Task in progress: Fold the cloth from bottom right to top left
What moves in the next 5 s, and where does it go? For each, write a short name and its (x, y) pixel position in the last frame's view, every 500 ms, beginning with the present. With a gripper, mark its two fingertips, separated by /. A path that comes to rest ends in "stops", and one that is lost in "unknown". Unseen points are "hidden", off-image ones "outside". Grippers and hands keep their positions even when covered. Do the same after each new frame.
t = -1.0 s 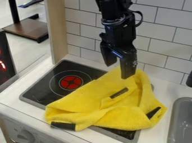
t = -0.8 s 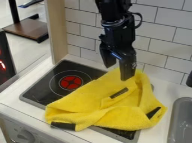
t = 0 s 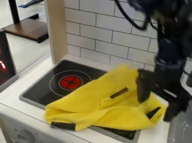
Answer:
yellow cloth: (110, 102) (110, 102) (110, 102) (110, 102) (108, 101) (104, 99) (99, 97) (95, 96) (92, 96) (93, 97) (94, 97)
black robot gripper: (142, 101)/(167, 120) (148, 115)/(171, 130) (147, 118)/(168, 135) (149, 122)/(160, 132) (151, 120)/(157, 124) (138, 97)/(143, 101) (111, 78)/(115, 81) (85, 77)/(89, 79) (77, 86)/(81, 90) (69, 82)/(86, 90) (64, 68)/(87, 75)

